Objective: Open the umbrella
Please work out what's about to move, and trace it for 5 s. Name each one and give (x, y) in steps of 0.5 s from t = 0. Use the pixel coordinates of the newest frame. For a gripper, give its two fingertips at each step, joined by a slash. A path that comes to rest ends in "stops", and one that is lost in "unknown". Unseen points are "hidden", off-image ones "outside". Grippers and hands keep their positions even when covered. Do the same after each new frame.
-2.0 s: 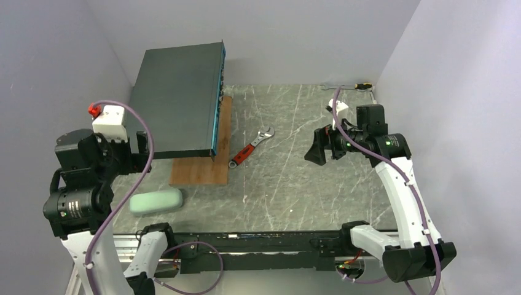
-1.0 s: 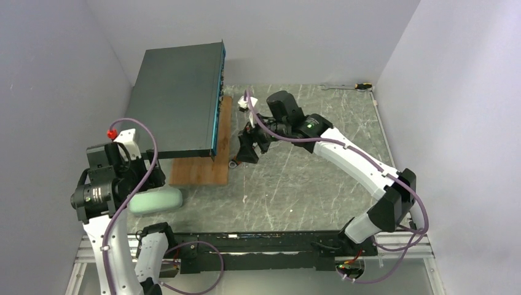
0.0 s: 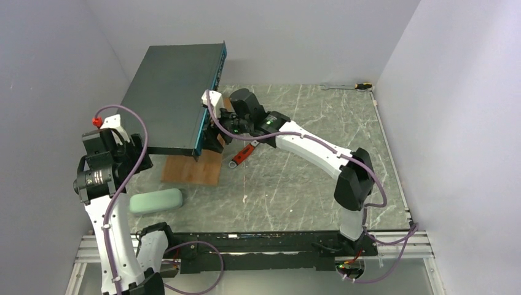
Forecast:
network switch on wooden stand: (173, 104) (161, 102) (161, 102) (161, 102) (161, 102) (161, 102) (161, 102) (161, 102) (156, 99) (145, 91) (144, 91)
robot's left gripper: (129, 164)/(150, 158) (88, 152)/(114, 141) (83, 138)/(118, 129) (169, 78)/(193, 105) (237, 161)/(232, 178) (218, 173)/(216, 180) (206, 172)/(206, 177) (201, 165)/(201, 169) (199, 159)/(199, 162) (173, 152)/(173, 155) (162, 143)/(168, 163)
robot's right gripper: (201, 147)/(210, 131) (179, 138)/(189, 122) (211, 147)/(222, 129) (256, 136)/(271, 130) (259, 120)/(268, 122) (237, 120)/(244, 122) (232, 127)/(234, 128) (223, 126)/(225, 127) (219, 125)/(220, 126) (204, 131)/(205, 131) (207, 131)/(214, 133)

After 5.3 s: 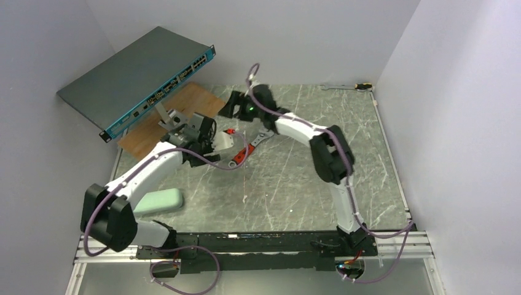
mint green case: (156, 201) (156, 201) (196, 191) (246, 179) (256, 177) (271, 176) (285, 174) (286, 174) (282, 170) stops
robot's left gripper: (189, 134)/(196, 157) (148, 189)/(154, 213) (158, 189)/(159, 206) (257, 158)/(259, 179) (220, 141)/(224, 156) (234, 177)/(234, 184) (246, 172)/(246, 186) (243, 180)/(243, 195) (251, 184)/(251, 195) (256, 191)/(257, 198) (258, 187)/(258, 193)
robot's right gripper: (219, 113)/(234, 116) (265, 118)/(282, 112) (291, 140)/(310, 131) (333, 133)/(353, 131) (319, 162)/(331, 155) (311, 179)/(319, 171) (321, 168)/(328, 158) (309, 191)/(314, 183) (300, 164)/(306, 155) (297, 157)/(308, 149) (287, 165)/(298, 166)

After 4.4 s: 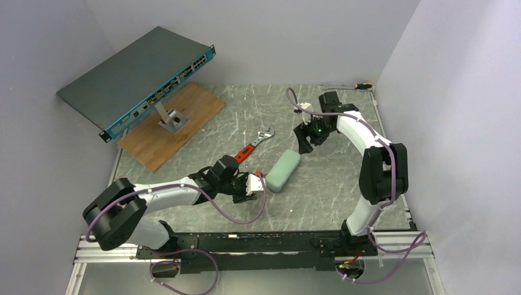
robot's left gripper: (256, 191)/(256, 198) (258, 188)/(258, 194) (260, 183)/(261, 187) (261, 189)/(261, 194) (264, 178)/(265, 185) (267, 177)/(268, 185) (269, 180)/(269, 183) (271, 191)/(271, 191) (265, 182)/(265, 182) stops
robot's right gripper: (299, 153)/(310, 144) (288, 165)/(300, 164) (286, 161)/(294, 162) (286, 162)/(293, 163) (287, 162)/(294, 163) (287, 163)/(294, 164) (287, 163)/(293, 164) (286, 164)/(291, 165) (298, 165)/(309, 166) (296, 163)/(299, 145) (291, 165)/(291, 148)

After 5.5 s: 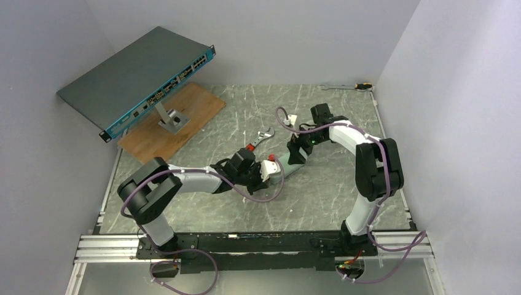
robot's left gripper: (268, 187)/(268, 187) (271, 166)/(271, 166) (255, 158)/(261, 170) (250, 153)/(258, 174) (258, 165)/(261, 181) (264, 167)/(266, 173) (268, 175)/(268, 175) (285, 198)/(285, 198) (270, 181)/(270, 181) (273, 173)/(273, 173) (273, 172)/(273, 172)
robot's right gripper: (289, 163)/(294, 149) (291, 170)/(301, 163) (290, 167)/(302, 162) (283, 163)/(291, 158) (285, 170)/(288, 167) (284, 175)/(287, 173) (284, 175)/(287, 175) (285, 170)/(290, 173) (299, 156)/(310, 163) (302, 145)/(311, 140) (290, 155)/(297, 146)

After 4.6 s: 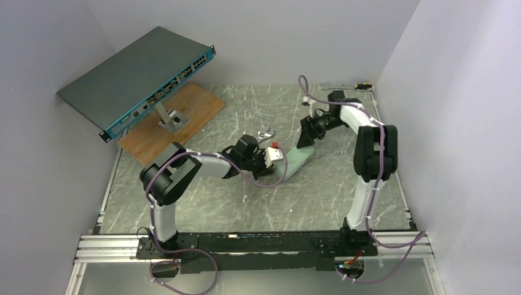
mint green case: (294, 161) (296, 167) (299, 173) (299, 175) (299, 175) (298, 177) (303, 173) stops
robot's left gripper: (273, 173)/(273, 173) (273, 173)/(273, 173) (274, 179)/(274, 179) (273, 171)/(273, 171) (272, 173)/(272, 173) (277, 182)/(277, 182) (295, 186)/(295, 186) (261, 150)/(269, 169) (242, 143)/(252, 163) (232, 141)/(239, 163) (232, 139)/(239, 161)
robot's right gripper: (296, 147)/(304, 141) (293, 156)/(298, 150) (304, 162)/(312, 157) (304, 166)/(310, 156) (298, 171)/(299, 170) (298, 173)/(298, 173) (304, 167)/(305, 167) (305, 163)/(311, 161) (312, 156)/(313, 156) (314, 161)/(315, 161) (298, 164)/(303, 160)

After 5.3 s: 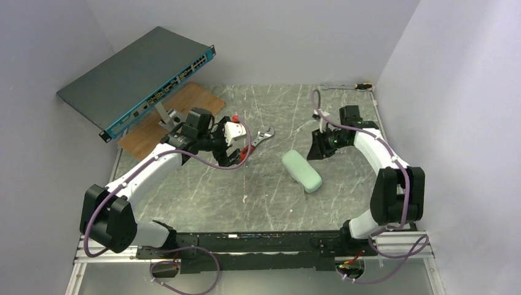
mint green case: (302, 171) (301, 171) (297, 173) (298, 172) (307, 166) (311, 161) (327, 138) (345, 107) stops
beige and black folded umbrella: hidden hidden (304, 170) (305, 168) (310, 138) (283, 163) (310, 150) (314, 131) (290, 145) (278, 164) (269, 170)
robot's left gripper: (233, 139)/(240, 161) (232, 136)/(241, 157) (234, 138)/(243, 157) (234, 138)/(243, 157) (226, 137)/(238, 154) (200, 119)/(218, 137) (196, 129)/(214, 146) (197, 132)/(211, 153) (228, 145)/(229, 174) (271, 147)/(262, 171) (263, 168)/(261, 170)
robot's right gripper: (307, 158)/(310, 157) (307, 166)/(312, 164) (297, 174)/(308, 167) (306, 171)/(306, 171) (314, 142)/(315, 142) (285, 181)/(285, 181) (314, 153)/(315, 152) (319, 132)/(319, 132) (297, 148)/(297, 148) (280, 165)/(280, 165) (274, 171)/(274, 167)

